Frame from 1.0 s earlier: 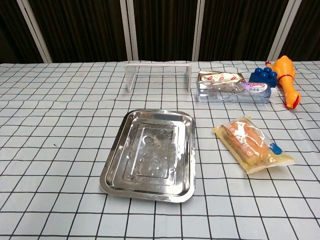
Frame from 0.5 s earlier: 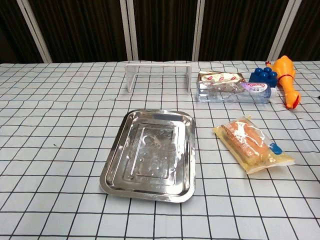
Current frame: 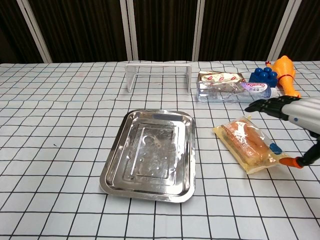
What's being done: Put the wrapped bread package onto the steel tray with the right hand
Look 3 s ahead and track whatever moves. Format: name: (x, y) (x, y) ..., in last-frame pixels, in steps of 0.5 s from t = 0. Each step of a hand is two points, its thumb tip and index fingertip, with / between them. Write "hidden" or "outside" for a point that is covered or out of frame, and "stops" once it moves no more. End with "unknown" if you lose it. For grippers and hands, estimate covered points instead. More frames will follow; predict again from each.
wrapped bread package: (251, 145) (251, 146) (251, 149) (226, 146) (161, 145) (151, 146) (147, 146)
right robot hand: (279, 161)/(245, 110) (261, 166)/(229, 122) (257, 164)/(230, 130) (230, 158)/(205, 126) (165, 157)/(139, 123) (158, 156)/(130, 113) (196, 147)/(163, 97)

